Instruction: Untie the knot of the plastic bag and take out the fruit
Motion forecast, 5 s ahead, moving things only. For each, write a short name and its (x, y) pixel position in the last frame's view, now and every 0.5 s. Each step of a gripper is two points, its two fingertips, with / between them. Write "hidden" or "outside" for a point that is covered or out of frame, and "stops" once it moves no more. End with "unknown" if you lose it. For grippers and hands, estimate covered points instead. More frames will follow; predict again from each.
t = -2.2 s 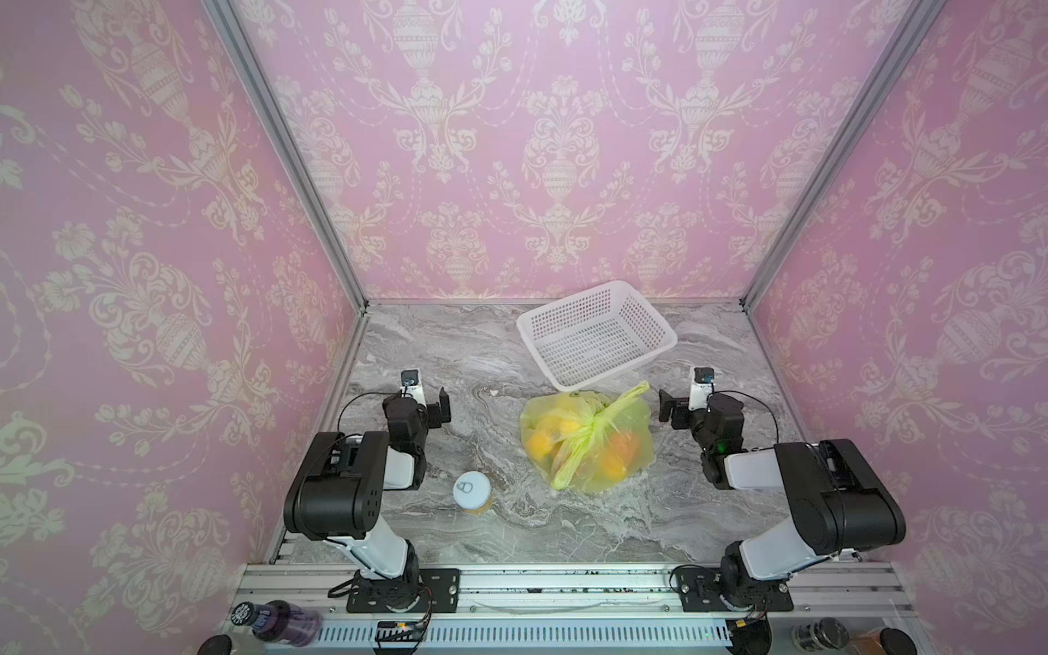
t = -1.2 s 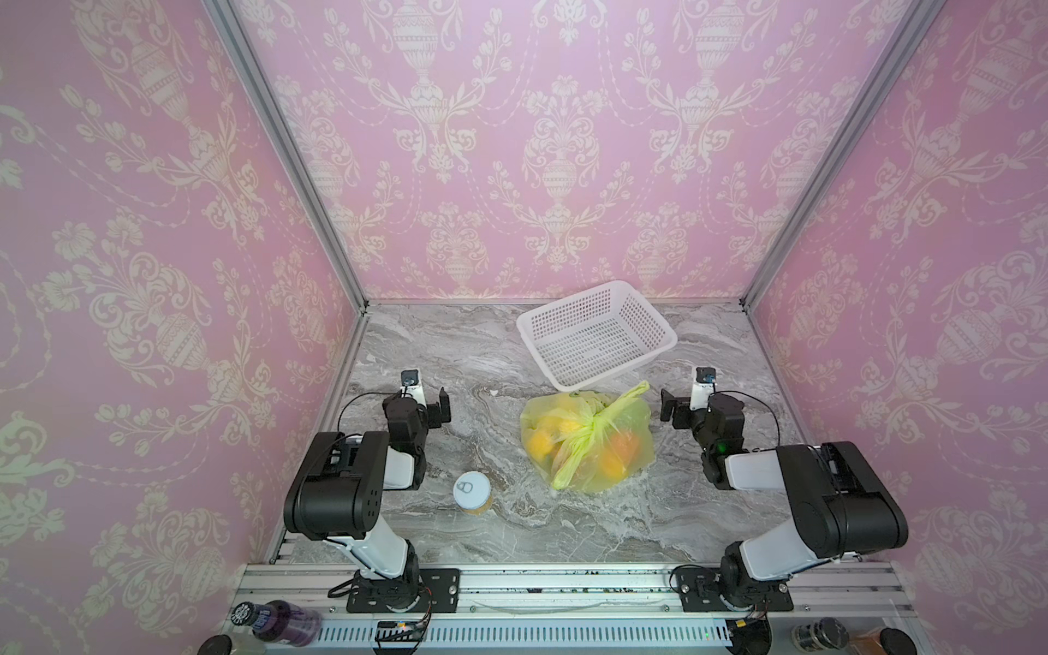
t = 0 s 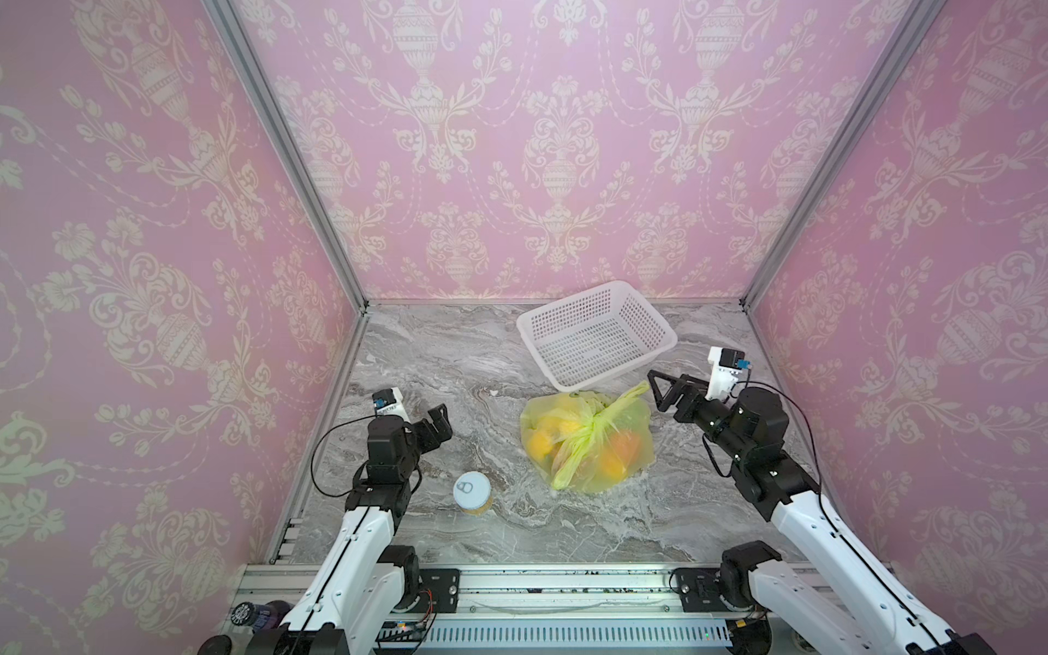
red fruit: (573, 462) (573, 462) (573, 462) (573, 462) (572, 461) (563, 464) (556, 466) stops
robot's left gripper: (409, 422)/(445, 408) (464, 408)/(495, 408) (513, 426)/(541, 441) (538, 424)/(571, 442) (561, 423)/(568, 426) (537, 418)/(538, 418) (504, 417)/(506, 418) (496, 416)/(529, 425) (513, 421)/(550, 438) (532, 422)/(533, 423) (513, 415)/(520, 417)
robot's right gripper: (650, 372)/(679, 377) (612, 412)/(642, 406) (607, 431)/(637, 424) (614, 433)/(646, 427) (619, 428)/(628, 426) (624, 425)/(624, 425) (622, 430)/(624, 429) (608, 419)/(633, 412) (599, 422)/(610, 419) (605, 418)/(606, 418) (620, 416)/(621, 416)

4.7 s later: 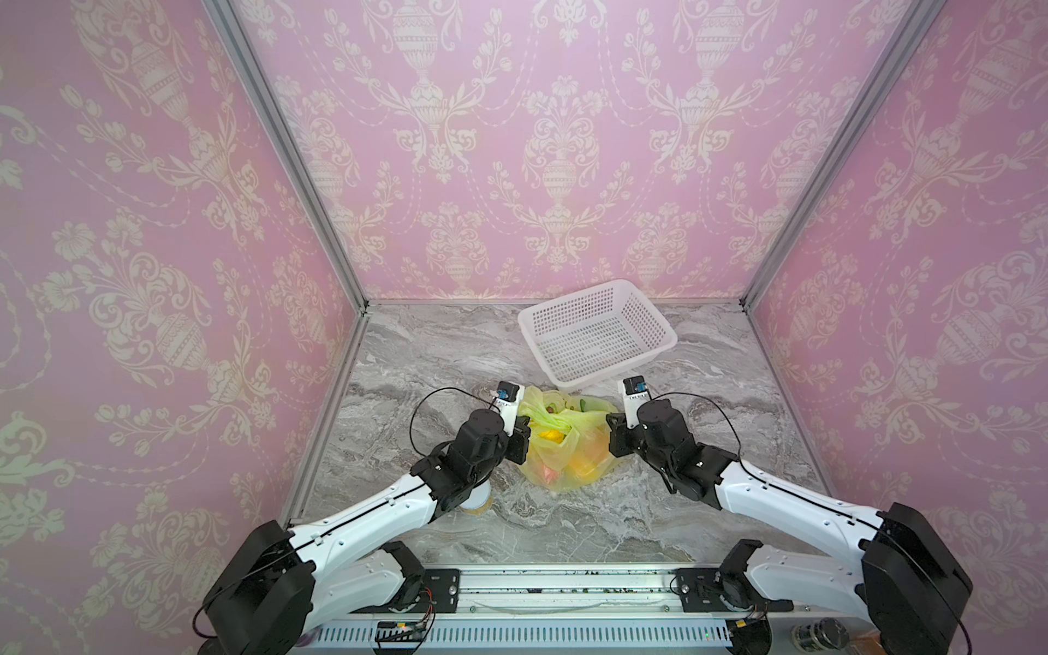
robot's left gripper: (527, 418)/(528, 418) (501, 412)/(521, 417) (498, 410)/(536, 422) (527, 411)/(528, 411) (499, 405)/(500, 405) (481, 412)/(482, 412) (461, 404)/(493, 405) (462, 371)/(502, 377) (490, 362)/(525, 377) (522, 354)/(550, 380) (572, 379)/(586, 412)
robot's right gripper: (608, 417)/(609, 417) (630, 418)/(631, 418) (615, 416)/(640, 410) (611, 417)/(612, 416) (630, 416)/(631, 416) (642, 426)/(642, 426) (637, 421)/(666, 418) (573, 405)/(604, 390) (570, 397)/(571, 397) (599, 392)/(599, 392) (619, 418)/(638, 411)

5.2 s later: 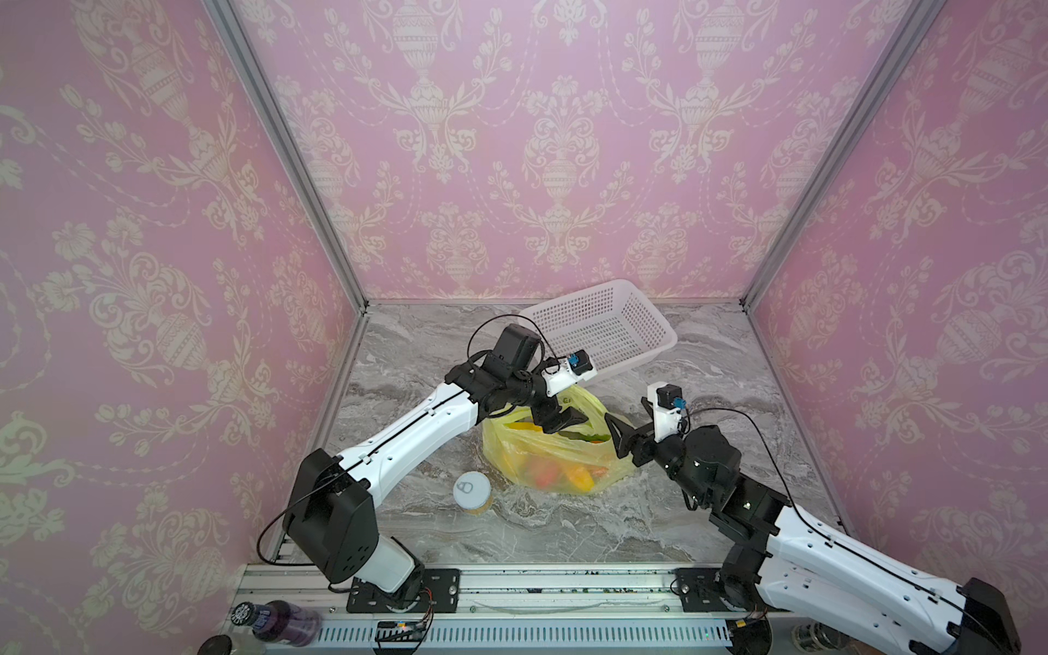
yellow plastic bag: (560, 440) (563, 442) (563, 442) (563, 442) (563, 438) (568, 431) (568, 429) (568, 430) (568, 430) (568, 428) (560, 418)
robot's left gripper: (574, 384)/(585, 419) (566, 384)/(577, 416) (549, 361)/(568, 397) (532, 345)/(558, 380) (541, 358)/(562, 395) (591, 325)/(602, 368) (609, 369)/(607, 397) (582, 384)/(579, 418) (582, 376)/(581, 409) (586, 380)/(586, 381) (571, 346)/(571, 346)
robot's right gripper: (605, 415)/(639, 400) (571, 398)/(602, 383) (580, 404)/(616, 383) (568, 409)/(594, 391) (600, 370)/(600, 369) (647, 384)/(648, 384) (648, 383)/(648, 383) (652, 384)/(652, 383) (653, 383)/(653, 383) (653, 383)/(653, 383) (633, 384)/(633, 384)

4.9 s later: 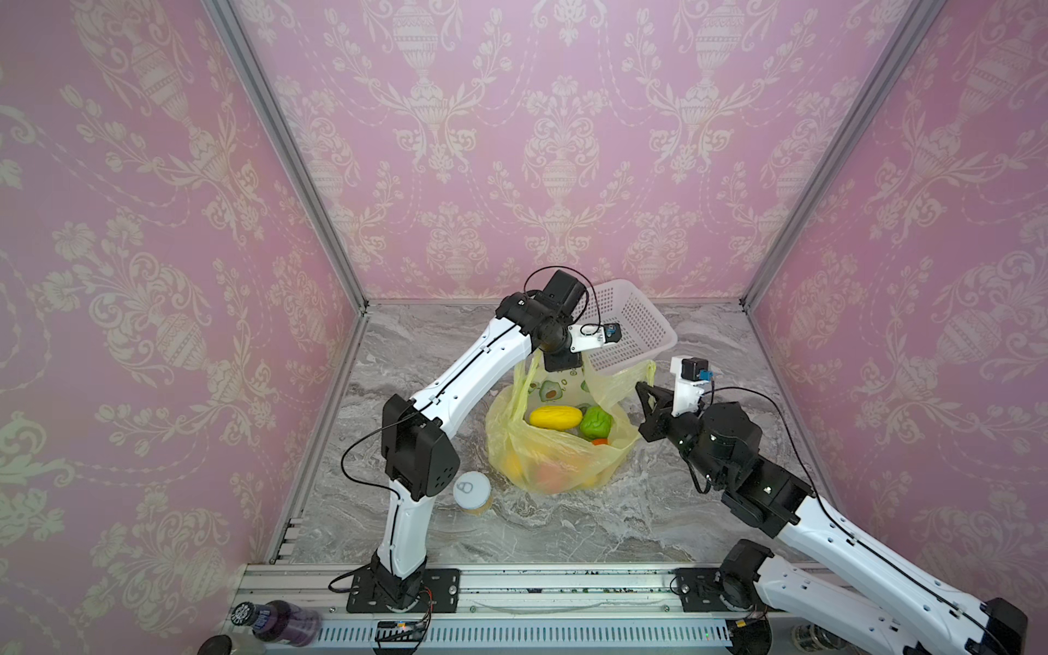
yellow plastic bag: (563, 424) (539, 379) (516, 353) (501, 360) stops
white plastic basket: (598, 332) (594, 321) (590, 314) (584, 313) (584, 313) (591, 316) (616, 338) (643, 363) (652, 371) stops
red fruit: (550, 473) (529, 422) (502, 390) (488, 394) stops
robot's left gripper: (573, 353)/(574, 354) (534, 278)/(534, 279) (493, 280)/(493, 280) (485, 292)/(486, 292) (488, 289)/(488, 289) (489, 289)/(489, 290) (491, 290)/(492, 291) (497, 286)/(498, 287) (498, 282)/(499, 283) (502, 285)/(503, 286) (506, 289)/(507, 290)
robot's right gripper: (637, 385)/(637, 384) (611, 368)/(611, 368) (587, 371)/(621, 366) (615, 333)/(654, 341) (581, 304)/(616, 306) (596, 338)/(628, 338) (638, 368)/(674, 371) (669, 400)/(708, 407) (689, 408)/(728, 420) (654, 406)/(688, 407) (517, 429)/(557, 401)

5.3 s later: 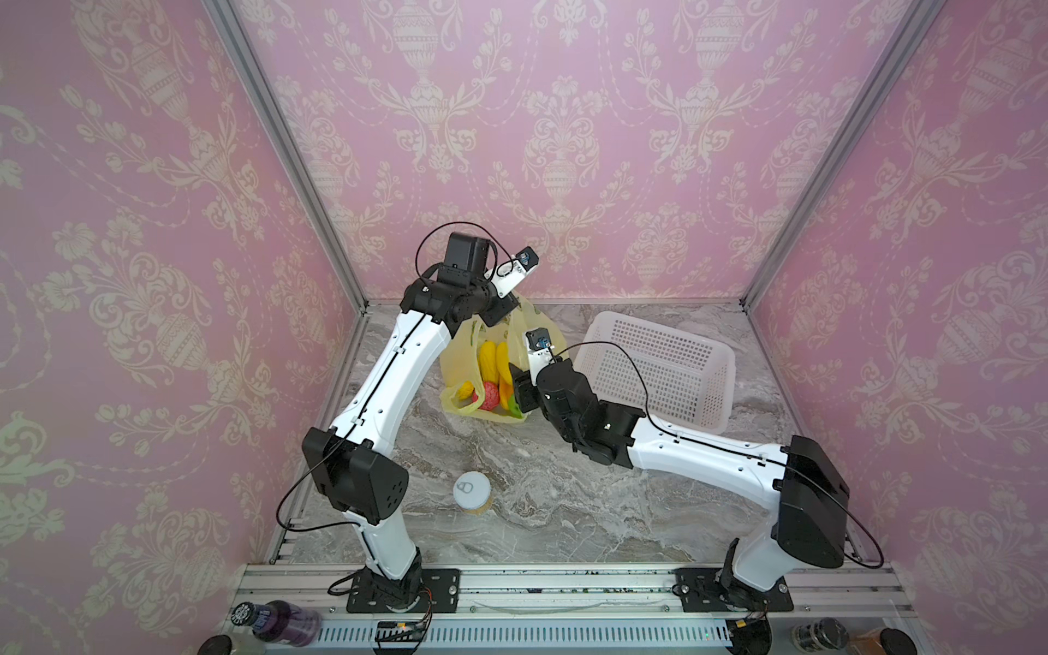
yellow plastic bag: (503, 364) (513, 373) (522, 381) (534, 391) (538, 401) stops
red fruit: (490, 396) (494, 408) (516, 421) (531, 433) (534, 436) (534, 434) (534, 435) (532, 437) (532, 438) (532, 439) hidden
robot's left gripper: (506, 291)/(507, 292) (515, 310)/(516, 311) (528, 327)/(529, 327) (531, 331)/(531, 332) (518, 378)/(519, 379) (513, 372)/(514, 372) (508, 368)/(509, 368) (498, 369)/(499, 369) stops
robot's right gripper: (510, 365)/(534, 356) (580, 369)/(581, 369) (612, 375)/(613, 375) (632, 372)/(634, 372) (621, 371)/(623, 371) (618, 371)/(633, 369) (608, 394)/(631, 386) (535, 428)/(547, 419) (524, 429)/(538, 420) (509, 430)/(537, 412) (514, 444)/(541, 425)

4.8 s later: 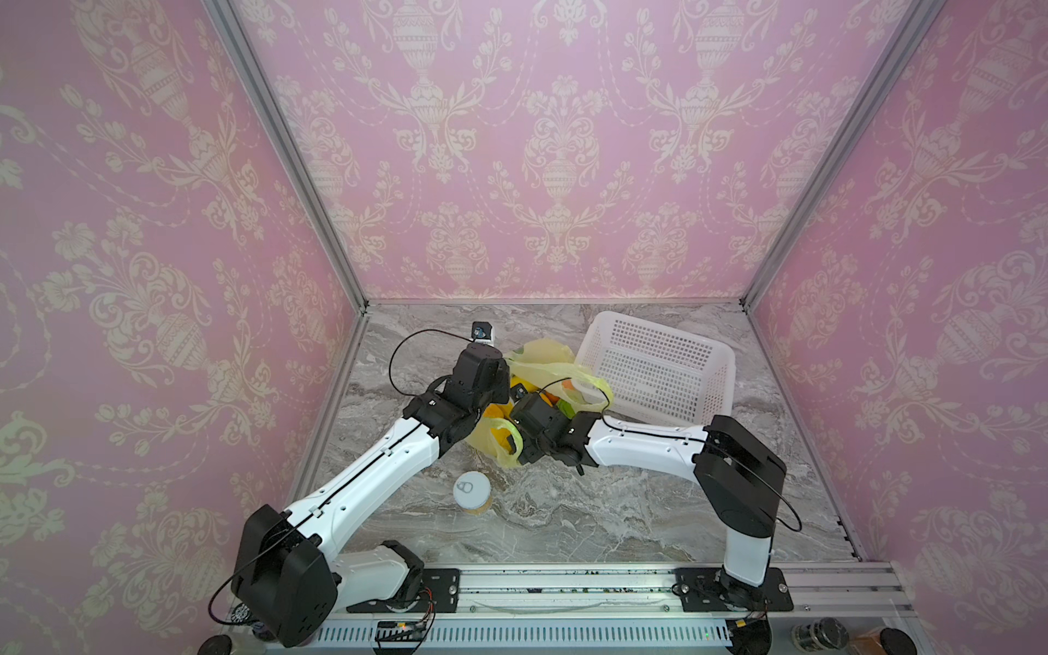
red fruit: hidden hidden hidden (602, 384) (676, 343) (683, 384) (681, 404) stops
robot's right gripper: (515, 441)/(544, 421) (517, 445)/(536, 430) (528, 438)/(550, 423) (573, 389)/(597, 377) (669, 344)/(697, 349) (674, 377)/(699, 386) (670, 395)/(694, 404) (666, 391)/(699, 404) (675, 378)/(710, 393) (655, 388)/(678, 408) (590, 384)/(609, 395)

